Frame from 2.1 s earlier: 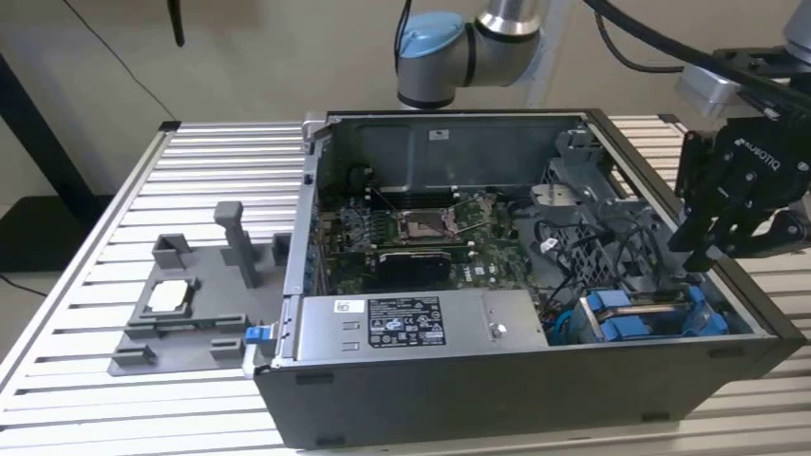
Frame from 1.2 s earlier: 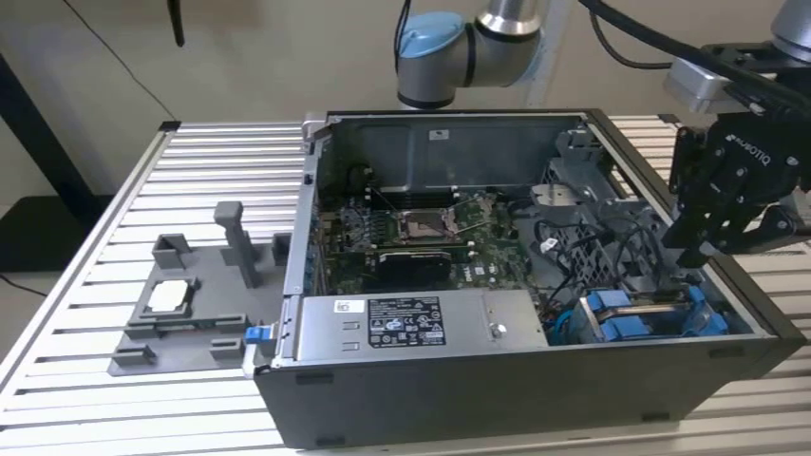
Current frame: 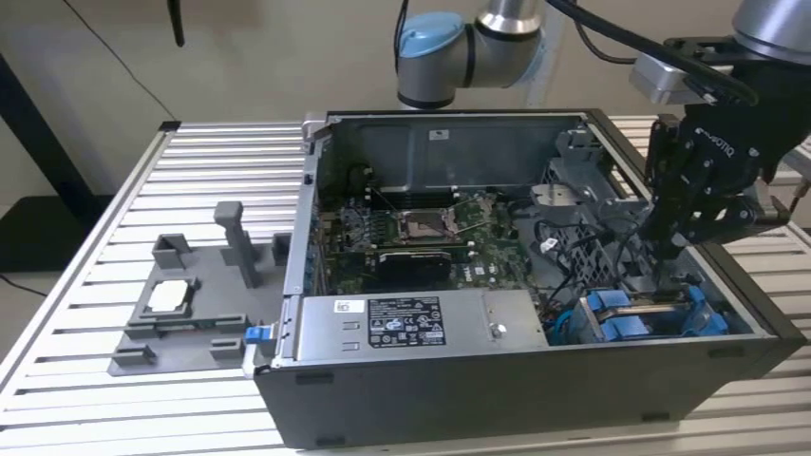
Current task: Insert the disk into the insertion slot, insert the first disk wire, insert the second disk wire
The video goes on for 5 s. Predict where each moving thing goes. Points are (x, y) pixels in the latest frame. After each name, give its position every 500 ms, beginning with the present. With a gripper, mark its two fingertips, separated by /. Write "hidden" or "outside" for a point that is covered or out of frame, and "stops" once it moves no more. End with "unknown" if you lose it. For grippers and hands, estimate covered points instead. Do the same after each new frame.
gripper: (647, 238)/(659, 256) (640, 232)/(652, 249) (636, 228)/(648, 245) (630, 225)/(641, 242) (620, 223)/(631, 239) (615, 221)/(626, 237) (615, 222)/(626, 238) (606, 222)/(617, 238) (600, 225)/(611, 241) (596, 227)/(607, 243) (594, 229)/(606, 245)

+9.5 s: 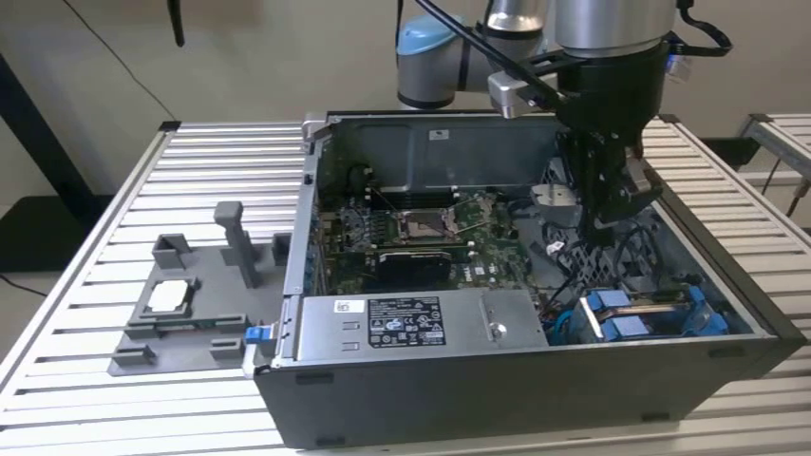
gripper: (591, 238)/(595, 242) (591, 238)/(595, 242) (591, 238)/(595, 243) (592, 239)/(600, 248) (594, 240)/(602, 249) (596, 241)/(603, 248) (598, 242)/(601, 246) (598, 243)/(601, 246) (600, 246)/(604, 249) (610, 254)/(613, 258) (614, 257)/(617, 261)

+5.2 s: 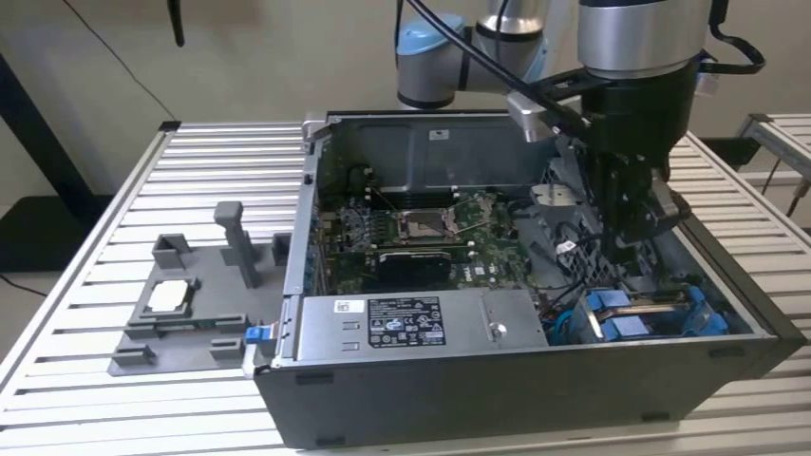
gripper: (611, 255)/(615, 258) (611, 253)/(614, 257) (614, 258)/(618, 262) (619, 262)/(622, 267) (625, 268)/(629, 272) (632, 273)/(636, 277) (637, 275)/(641, 279) stops

